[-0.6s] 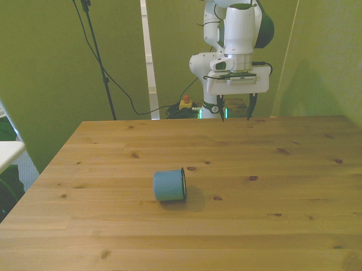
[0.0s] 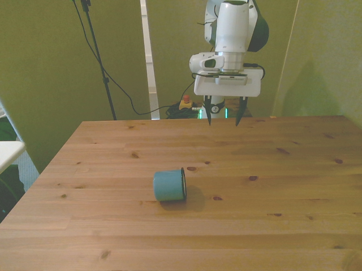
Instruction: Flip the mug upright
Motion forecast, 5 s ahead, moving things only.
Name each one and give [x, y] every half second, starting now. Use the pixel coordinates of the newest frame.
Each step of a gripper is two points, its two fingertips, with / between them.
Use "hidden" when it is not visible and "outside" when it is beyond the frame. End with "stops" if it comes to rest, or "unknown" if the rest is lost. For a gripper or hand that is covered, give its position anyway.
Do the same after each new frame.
blue enamel mug: [170, 185] [170, 185] [170, 185] [170, 185] [170, 185] [170, 185] [163, 185] [158, 184] [165, 177] [190, 160] [230, 152]
gripper: [210, 123]/[234, 124] [185, 135]/[212, 143] [178, 156]/[204, 171] [164, 158]/[185, 178] [150, 157]/[168, 181] [149, 158]/[165, 182] [151, 162]/[163, 180] [151, 170]/[156, 177] [152, 171]/[152, 171] [177, 144]/[177, 144] [218, 150]/[218, 150]

